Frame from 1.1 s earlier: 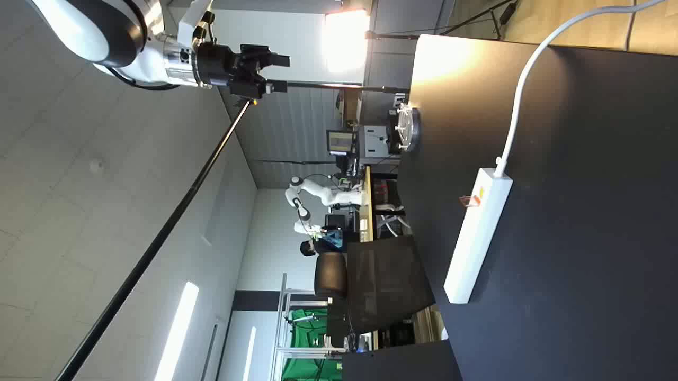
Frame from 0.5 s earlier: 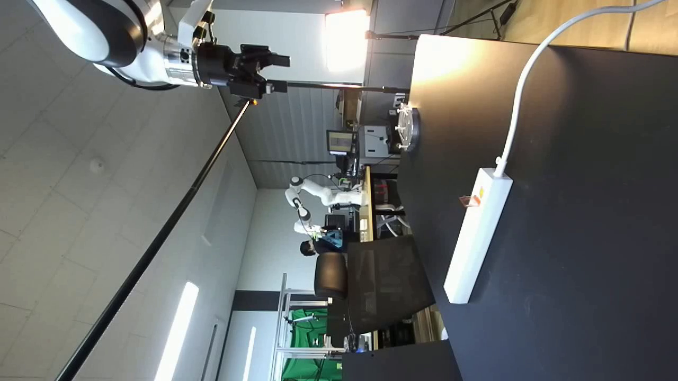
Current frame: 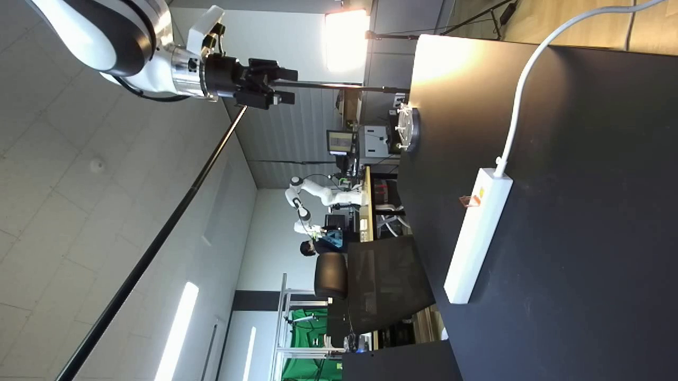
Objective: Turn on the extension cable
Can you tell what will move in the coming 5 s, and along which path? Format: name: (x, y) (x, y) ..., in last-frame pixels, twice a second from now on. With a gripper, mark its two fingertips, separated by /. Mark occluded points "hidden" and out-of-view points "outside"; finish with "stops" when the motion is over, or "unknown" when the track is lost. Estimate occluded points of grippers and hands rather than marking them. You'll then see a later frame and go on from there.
black robot gripper: (298, 75)/(295, 98) (345, 107)/(346, 122) (393, 140)/(398, 145) (399, 145)/(403, 148) (402, 156)/(405, 158) (420, 173)/(422, 175) (452, 184)/(454, 186) (470, 192)/(471, 194) (475, 192)/(476, 194) (477, 193)/(478, 195) (472, 199)/(473, 201)

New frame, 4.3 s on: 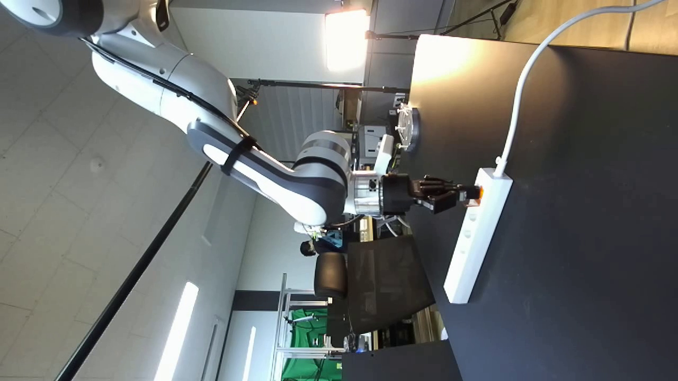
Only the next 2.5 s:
black robot gripper: (479, 192)/(480, 194) (473, 197)/(474, 199) (468, 202)/(469, 204) (458, 207)/(459, 210) (378, 208)/(380, 210) (358, 200)/(361, 202)

